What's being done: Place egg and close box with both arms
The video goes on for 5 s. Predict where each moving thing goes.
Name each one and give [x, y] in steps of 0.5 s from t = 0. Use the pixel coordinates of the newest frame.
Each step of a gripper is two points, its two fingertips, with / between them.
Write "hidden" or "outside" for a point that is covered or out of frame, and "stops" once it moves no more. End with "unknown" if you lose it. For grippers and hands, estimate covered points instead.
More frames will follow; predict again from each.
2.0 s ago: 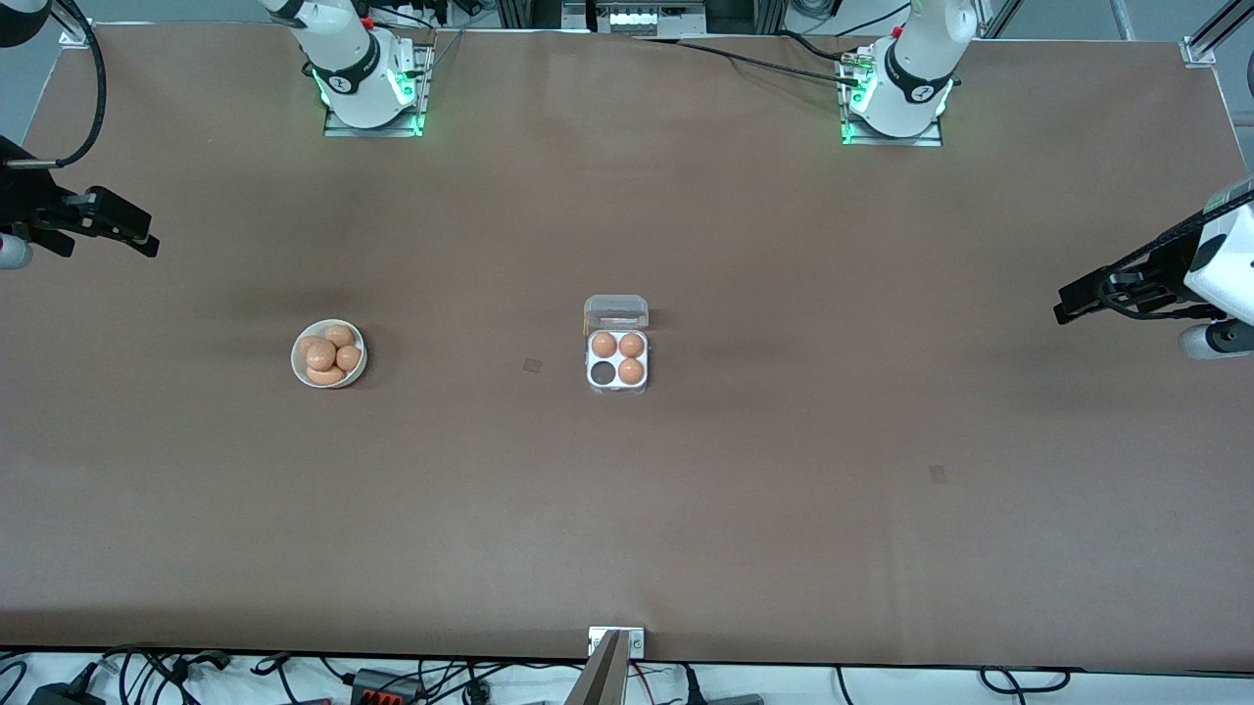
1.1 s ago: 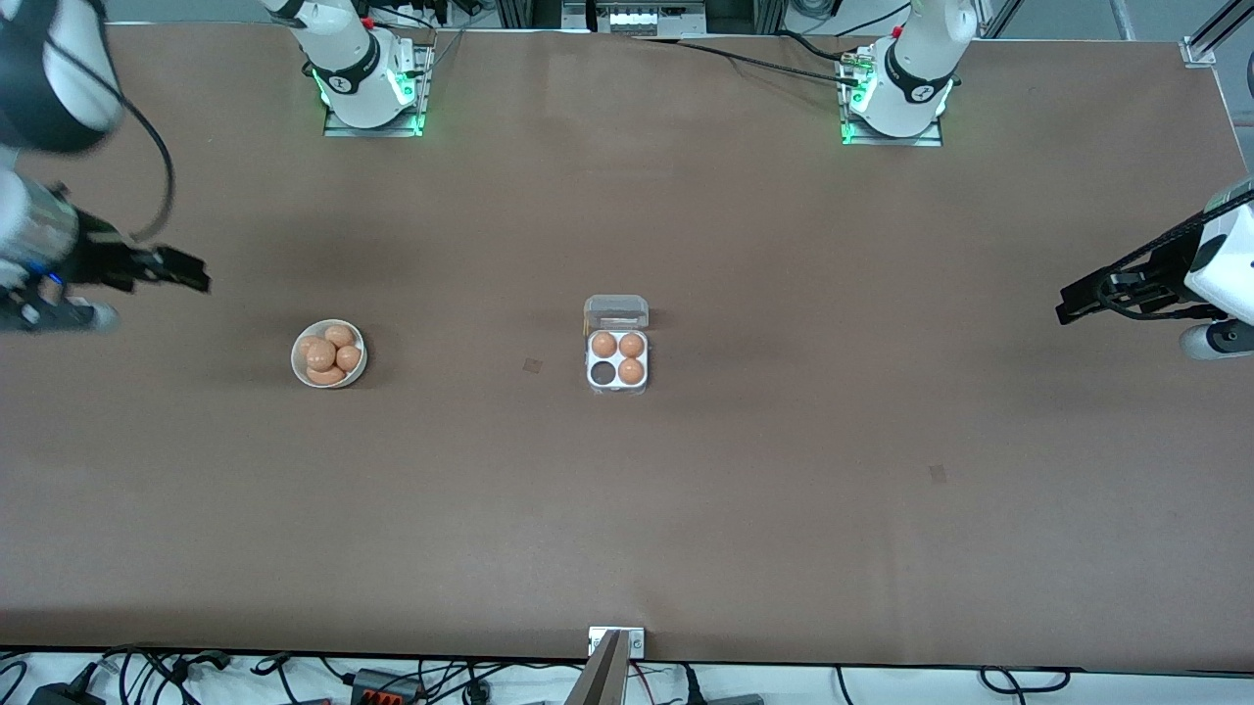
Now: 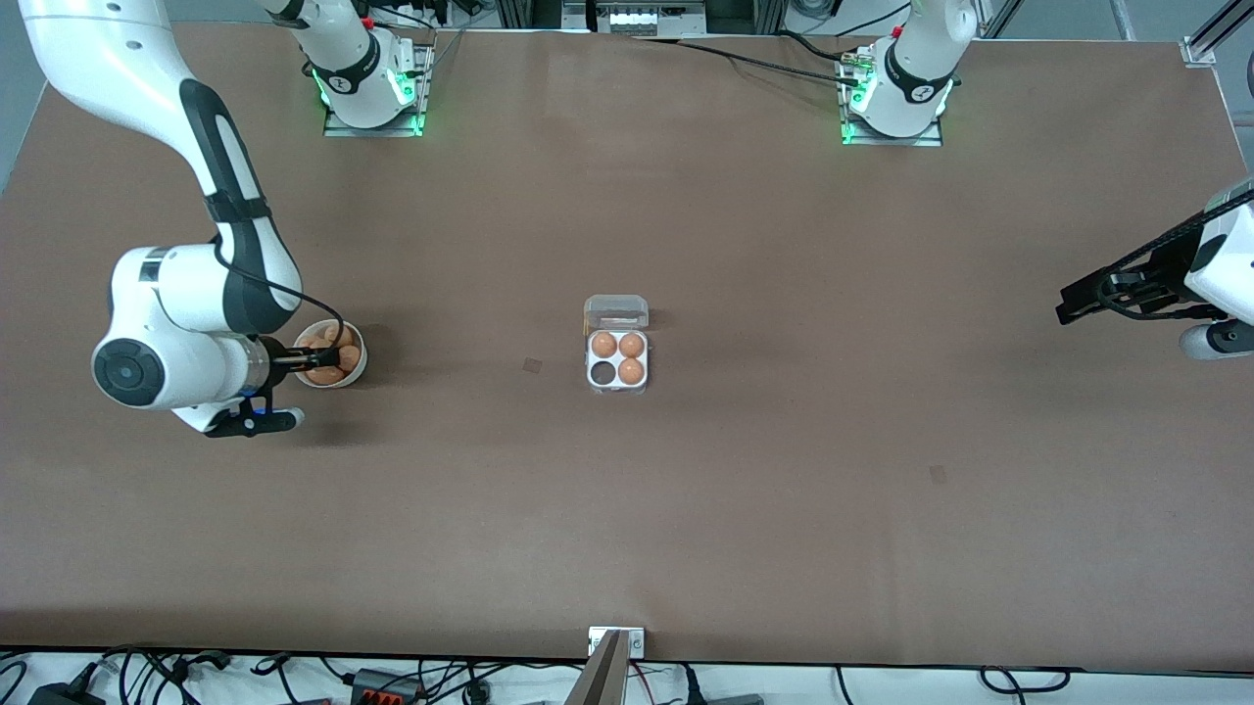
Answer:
brown egg: [321, 354] [321, 354] [321, 354] [321, 354] [323, 355] [343, 361] [461, 368] [541, 381] [583, 380] [599, 377] [601, 375]
robot's right gripper: [276, 362]/[330, 357] [289, 363]/[340, 358] [296, 360]/[342, 355] [308, 358]/[334, 355] [308, 358]/[334, 355] [325, 365]/[351, 360] [442, 380]/[467, 369] [530, 392]/[554, 378] [568, 399]/[591, 386] [592, 380]/[613, 366] [596, 379]/[618, 365]

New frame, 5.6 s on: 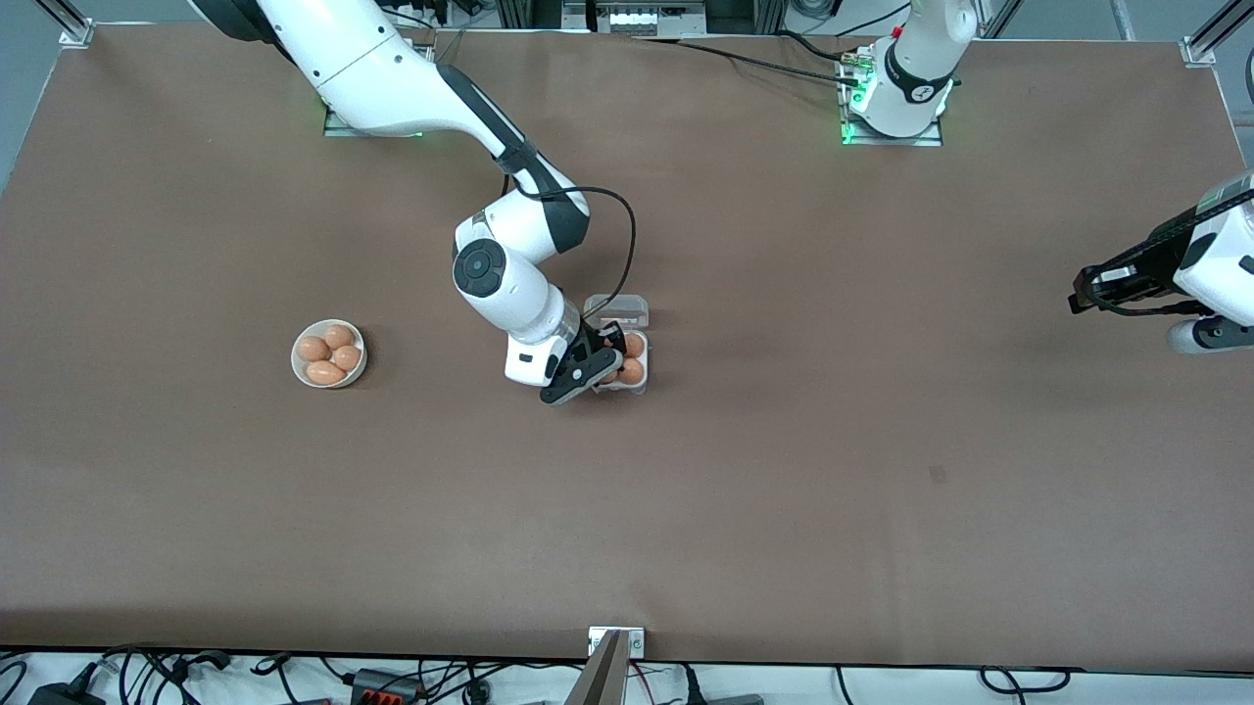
robot's left gripper: [1073, 307]/[1098, 304] [1069, 300]/[1087, 299] [1077, 293]/[1088, 291] [1078, 292]/[1087, 291] [1079, 288]/[1083, 287] [1078, 284]/[1081, 283] [1035, 271]/[1039, 271] [923, 258]/[923, 258] [762, 270]/[763, 271] [695, 268]/[696, 268] [667, 264]/[668, 264]
robot's right gripper: [596, 382]/[617, 368] [582, 389]/[619, 367] [537, 397]/[586, 371] [376, 398]/[435, 380] [274, 368]/[336, 360] [163, 355]/[231, 352] [65, 325]/[139, 325] [62, 287]/[140, 288] [80, 244]/[156, 245] stops

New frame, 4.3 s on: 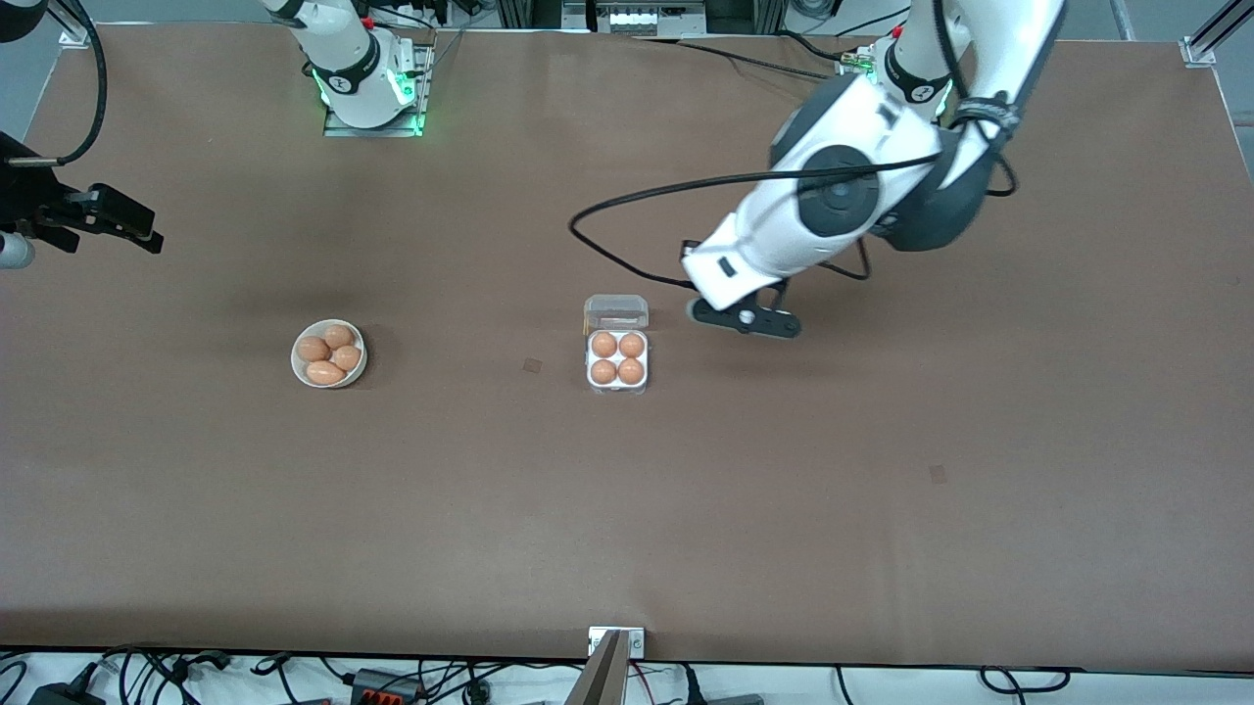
robot's left gripper: [710, 273]/[711, 274] [675, 268]/[676, 268] [646, 256]/[647, 256] [624, 254]/[624, 254] [612, 266]/[612, 266] [606, 305]/[606, 305] [605, 346]/[605, 346] [632, 372]/[633, 372] [743, 345]/[744, 345] [918, 314]/[921, 313] [969, 315]/[970, 314]

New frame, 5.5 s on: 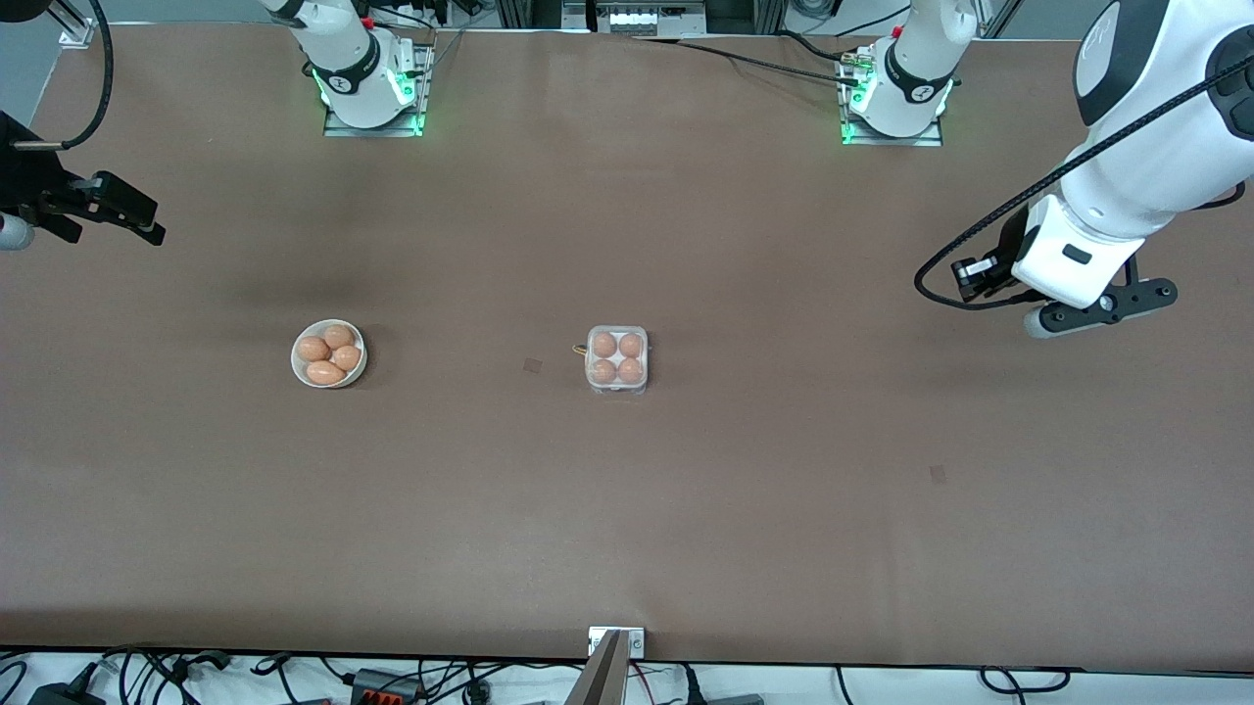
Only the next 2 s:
robot's left gripper: [964, 296]/[980, 292] [950, 285]/[1015, 272] [984, 287]/[1058, 277] stops

